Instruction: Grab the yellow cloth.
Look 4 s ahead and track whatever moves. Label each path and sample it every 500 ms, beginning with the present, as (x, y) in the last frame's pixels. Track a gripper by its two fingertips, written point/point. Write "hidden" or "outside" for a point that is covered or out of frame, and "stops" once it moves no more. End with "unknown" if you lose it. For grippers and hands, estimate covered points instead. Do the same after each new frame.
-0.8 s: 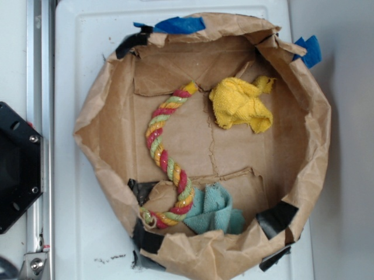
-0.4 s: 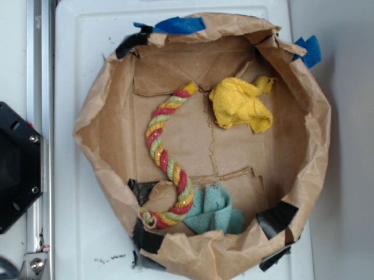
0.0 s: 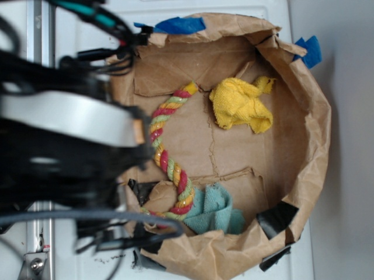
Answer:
yellow cloth: (241, 104) (241, 104) (241, 104) (241, 104) (241, 104) (241, 105) (242, 108) (235, 109) (230, 109)
robot's right gripper: (111, 122)/(116, 201) (197, 115)/(199, 184) (256, 91)/(259, 153) (240, 99)/(239, 155) (244, 104)/(242, 158) (248, 99)/(247, 147) (247, 112)/(246, 138) (244, 114)/(243, 131) (240, 127)/(240, 147)

